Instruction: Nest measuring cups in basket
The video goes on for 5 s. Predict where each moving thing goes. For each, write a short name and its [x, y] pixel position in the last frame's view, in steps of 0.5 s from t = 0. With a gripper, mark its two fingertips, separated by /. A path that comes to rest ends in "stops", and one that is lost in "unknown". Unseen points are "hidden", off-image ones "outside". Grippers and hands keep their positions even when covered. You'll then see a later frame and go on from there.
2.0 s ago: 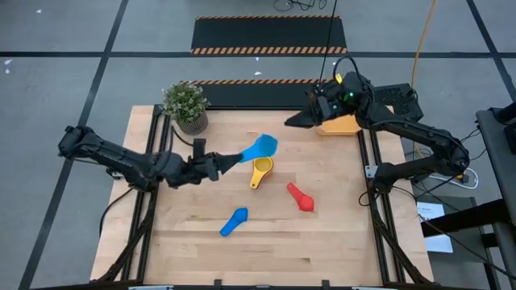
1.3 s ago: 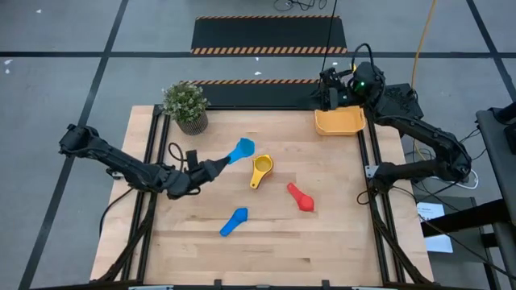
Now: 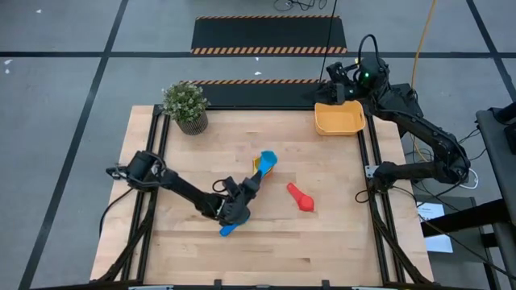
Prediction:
robot's left gripper: [262, 171]/[262, 171] [257, 173]/[257, 173] [260, 174]/[261, 174] [258, 181]/[261, 176] [246, 189]/[253, 185] [229, 187]/[239, 188] [226, 196]/[236, 200] [225, 202]/[235, 207] [229, 203]/[238, 206] [241, 208]/[249, 206] [245, 209]/[253, 206]
robot's right gripper: [304, 95]/[301, 95] [307, 97]/[303, 96] [306, 94]/[303, 93] [305, 94]/[303, 93] [302, 99]/[300, 99] [292, 135]/[294, 135] [296, 164]/[302, 163] [296, 179]/[303, 177] [300, 193]/[302, 186] [292, 193]/[288, 185] [289, 181]/[286, 175]

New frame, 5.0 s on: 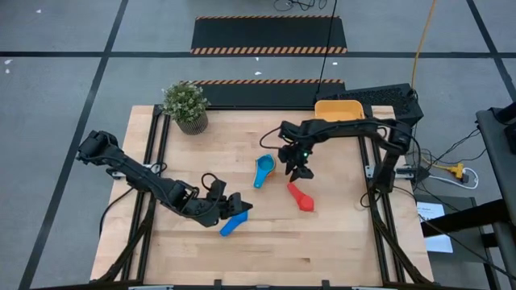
red measuring cup: [302, 199] [302, 199] [302, 199] [307, 202] [317, 204] [300, 192] [280, 173] [270, 147] [271, 120] [268, 106] [262, 100]
robot's left gripper: [245, 209]/[253, 206] [245, 209]/[253, 206] [246, 209]/[253, 206] [246, 208]/[253, 206] [244, 205]/[252, 205] [243, 204]/[251, 207] [250, 204]/[257, 209] [259, 202]/[263, 208] [255, 170]/[257, 181] [241, 135]/[248, 147] [249, 109]/[258, 119]
robot's right gripper: [289, 181]/[286, 175] [288, 186]/[284, 180] [291, 191]/[287, 184] [301, 195]/[300, 193] [305, 190]/[305, 190] [298, 173]/[298, 173] [289, 154]/[289, 154] [287, 126]/[287, 126] [293, 109]/[293, 109] [295, 103]/[295, 103] [290, 96]/[290, 96]

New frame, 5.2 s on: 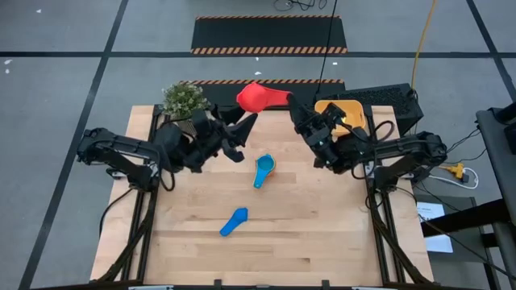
red measuring cup: [260, 97] [250, 104] [242, 106] [241, 101] [233, 98] [226, 128] [235, 160] [238, 173] [238, 177] stops
robot's left gripper: [252, 103]/[258, 115] [260, 103]/[266, 115] [261, 104]/[265, 111] [254, 95]/[259, 101] [250, 96]/[250, 96] [231, 123]/[231, 123] [241, 161]/[241, 161] [244, 176]/[244, 177] stops
robot's right gripper: [290, 91]/[290, 91] [278, 95]/[278, 95] [273, 96]/[273, 96] [271, 94]/[271, 94] [269, 96]/[268, 95] [282, 115]/[283, 108] [241, 157]/[241, 146] [238, 175]/[235, 164] [236, 172]/[234, 161] [236, 170]/[236, 169] [237, 170]/[237, 170]

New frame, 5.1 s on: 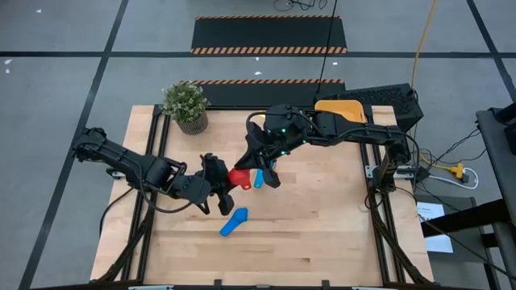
red measuring cup: [239, 177] [240, 176] [244, 168] [258, 149] [284, 138] [309, 149] [292, 162] [290, 166] [281, 164] stops
robot's left gripper: [244, 177]/[244, 179] [241, 171]/[245, 178] [234, 173]/[241, 181] [230, 190]/[237, 195] [244, 183]/[246, 183] [246, 154]/[239, 148] [260, 164]/[253, 157] [259, 166]/[251, 159] [259, 170]/[250, 162] [258, 174]/[250, 165] [256, 172]/[254, 170]
robot's right gripper: [237, 170]/[237, 170] [237, 169]/[237, 169] [240, 158]/[240, 158] [255, 135]/[255, 135] [291, 127]/[291, 127] [331, 138]/[331, 138] [322, 156]/[322, 156] [320, 160]/[320, 160] [307, 161]/[307, 161] stops

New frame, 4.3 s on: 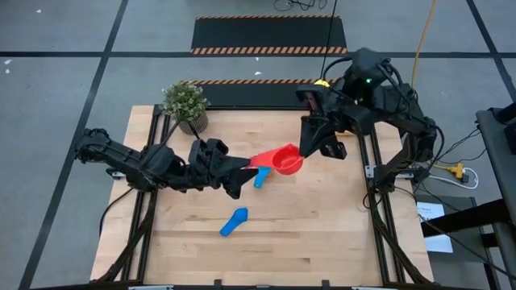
red measuring cup: [279, 160] [282, 163] [285, 164] [285, 163] [287, 157] [285, 151] [280, 156] [274, 162] [268, 159] [267, 157] [267, 154]
robot's left gripper: [258, 172]/[250, 163] [256, 172]/[252, 168] [255, 171]/[255, 169] [255, 170]/[255, 169] [259, 162]/[259, 162] [261, 152]/[261, 152] [264, 164]/[264, 164] [268, 176]/[268, 176] [262, 172]/[262, 172] [265, 165]/[265, 165] [266, 164]/[266, 164]
robot's right gripper: [305, 156]/[305, 156] [309, 159]/[309, 159] [311, 161]/[311, 161] [312, 162]/[310, 159] [314, 164]/[301, 153] [325, 138]/[304, 126] [342, 127]/[325, 114] [350, 132]/[339, 118] [362, 130]/[352, 115] [361, 132]/[351, 114] [353, 127]/[346, 108]

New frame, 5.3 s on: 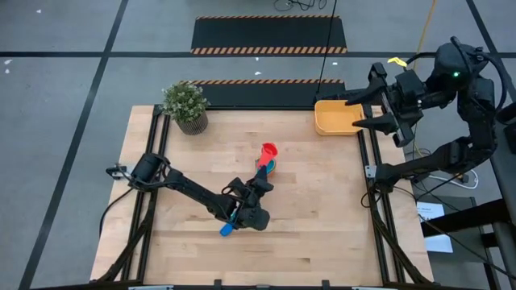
robot's left gripper: [265, 166]/[265, 166] [266, 171]/[267, 171] [262, 170]/[263, 170] [264, 169]/[264, 169] [265, 174]/[266, 174] [262, 179]/[267, 177] [253, 188]/[264, 182] [249, 178]/[259, 175] [261, 172]/[275, 177] [248, 170]/[262, 176] [242, 170]/[259, 179]
robot's right gripper: [350, 123]/[344, 105] [351, 123]/[344, 105] [355, 123]/[348, 105] [355, 123]/[348, 105] [355, 123]/[348, 105] [355, 123]/[348, 105] [356, 123]/[349, 105] [357, 123]/[350, 105] [363, 127]/[354, 109] [347, 119]/[340, 103] [331, 118]/[326, 103]

